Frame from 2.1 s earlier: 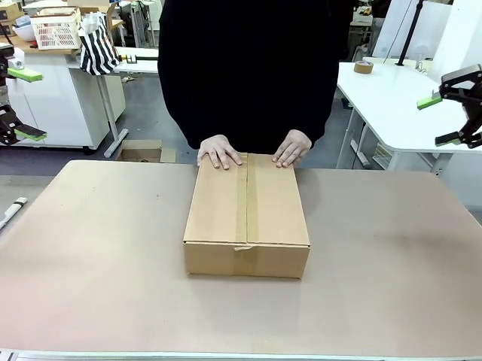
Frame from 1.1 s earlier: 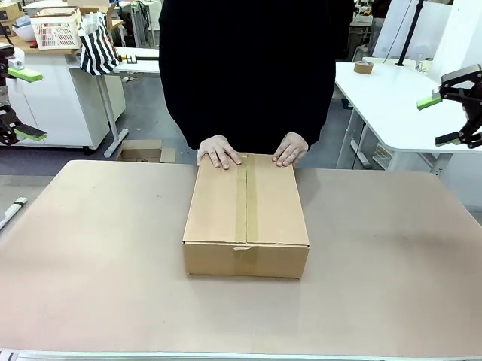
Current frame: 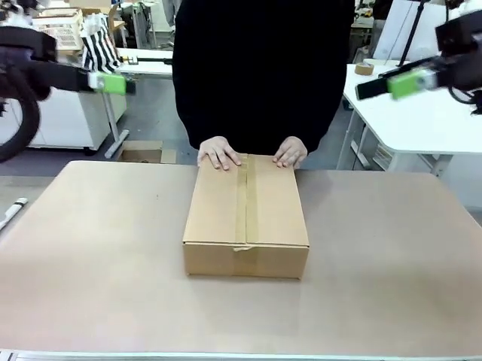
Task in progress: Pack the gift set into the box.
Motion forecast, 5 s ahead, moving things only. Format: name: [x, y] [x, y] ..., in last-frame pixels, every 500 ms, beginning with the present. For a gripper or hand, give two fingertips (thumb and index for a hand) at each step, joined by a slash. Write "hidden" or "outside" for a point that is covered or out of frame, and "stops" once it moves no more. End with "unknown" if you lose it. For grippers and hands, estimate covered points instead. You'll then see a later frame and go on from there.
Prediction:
hand on the left: [233, 154]/[240, 164] [233, 154]/[239, 164] [234, 153]/[240, 163] [234, 153]/[240, 163] [233, 153]/[239, 163] [233, 153]/[239, 163] [233, 153]/[239, 164] [234, 153]/[240, 163] [256, 148]/[259, 158] [282, 141]/[282, 152] outside
hand on the right: [280, 153]/[274, 161] [279, 153]/[273, 161] [281, 152]/[275, 159] [280, 152]/[274, 160] [279, 152]/[273, 159] [279, 152]/[273, 160] [279, 152]/[273, 160] [280, 152]/[274, 160] [286, 147]/[283, 156] [294, 141]/[294, 152] [315, 109]/[317, 115]
robot's left gripper: [123, 88]/[134, 87] [123, 79]/[134, 72] [149, 108]/[156, 90] [205, 199]/[207, 164] [209, 202]/[212, 165] [215, 216]/[219, 180] [211, 225]/[213, 193] [215, 221]/[215, 192] stops
robot's right gripper: [357, 93]/[388, 87] [392, 130]/[460, 142] [332, 147]/[367, 175] [274, 197]/[293, 226] [277, 187]/[287, 215] [274, 192]/[274, 216] [267, 197]/[269, 221] stops

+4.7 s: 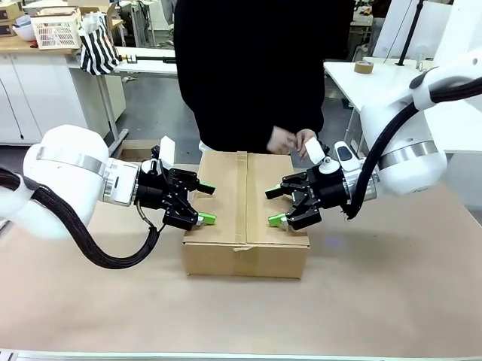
brown packing tape roll: [364, 67] [364, 67] [369, 64] [382, 56] [330, 57] [296, 66] [288, 85] [272, 99] [256, 114] [258, 118] [256, 121]
hand on the left: [293, 138]/[291, 149] outside outside outside outside [288, 54]/[292, 76] [278, 62]/[281, 76] [266, 81]/[270, 96] [255, 99]/[259, 115] [257, 97]/[261, 105] [254, 100]/[257, 105]
hand on the right: [297, 138]/[298, 150] [327, 89]/[330, 92] [353, 58]/[359, 55] [376, 54]/[384, 51] [331, 49]/[326, 44] [303, 49]/[292, 51] [296, 58]/[290, 76] [276, 75]/[277, 93] [255, 92]/[263, 110] [257, 96]/[264, 109] [254, 99]/[262, 111]

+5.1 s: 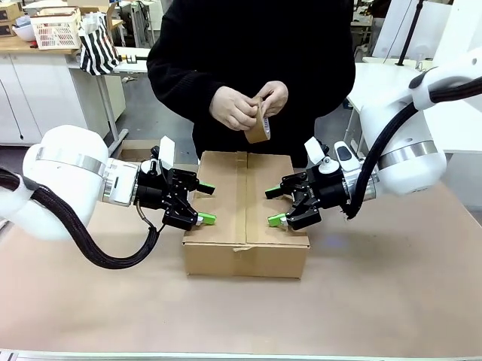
brown packing tape roll: [256, 121] [251, 124] [250, 149] [249, 174] [250, 184] [249, 187] [250, 187] [250, 178] [247, 163] [246, 144] [247, 131]
hand on the left: [254, 101]/[257, 105] [253, 113]/[258, 122] [252, 167]/[254, 177] [252, 222]/[251, 233] [252, 245]/[254, 257] [252, 252]/[252, 263] [250, 256]/[243, 268] [252, 209]/[251, 226] [250, 168]/[253, 193] [248, 154]/[251, 178] [248, 149]/[250, 168]
hand on the right: [254, 99]/[262, 111] [252, 100]/[259, 113] [250, 130]/[259, 137] [248, 160]/[259, 162] [249, 172]/[261, 172] [249, 174]/[260, 173] [249, 175]/[260, 174] [250, 166]/[260, 167] [247, 150]/[256, 158] [244, 128]/[254, 138] [244, 114]/[254, 123]

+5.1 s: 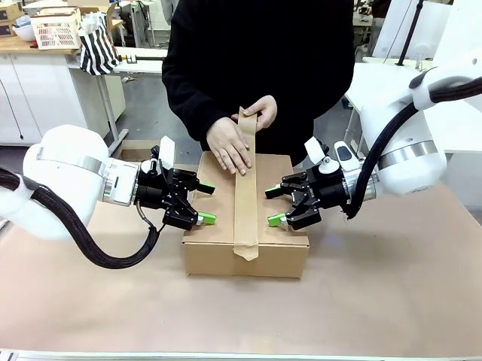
brown packing tape roll: [247, 129] [246, 136] [245, 144] [245, 151] [250, 150] [278, 150] [296, 148] [310, 151] [311, 156] [294, 153] [298, 155]
hand on the left: [248, 147]/[250, 166] [248, 144]/[249, 157] [247, 146]/[251, 161] [246, 151]/[253, 165] [251, 150]/[254, 165] [246, 156]/[253, 165] [258, 219]/[256, 232] [260, 180]/[255, 194] [252, 143]/[245, 154] [230, 153]/[225, 156] outside
hand on the right: [245, 113]/[255, 122] [244, 126]/[255, 134] [242, 137]/[253, 143] [241, 146]/[253, 150] [242, 134]/[257, 147] [267, 138]/[285, 148] [284, 137]/[301, 144] [297, 139]/[314, 145] [304, 147]/[315, 153] [300, 144]/[303, 155] outside

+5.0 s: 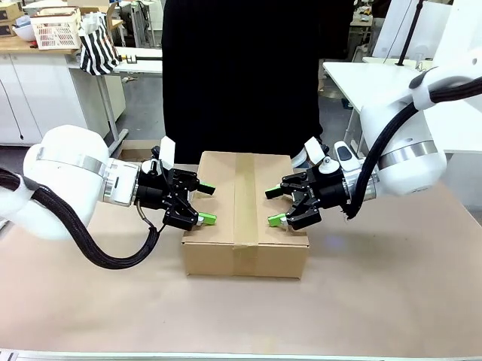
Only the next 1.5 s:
robot's left gripper: [215, 221]/[216, 191] [216, 221]/[216, 194] [188, 173]/[193, 178] [131, 172]/[136, 197]
robot's right gripper: [266, 198]/[268, 222] [267, 197]/[268, 218] [291, 183]/[289, 180] [342, 172]/[341, 152]

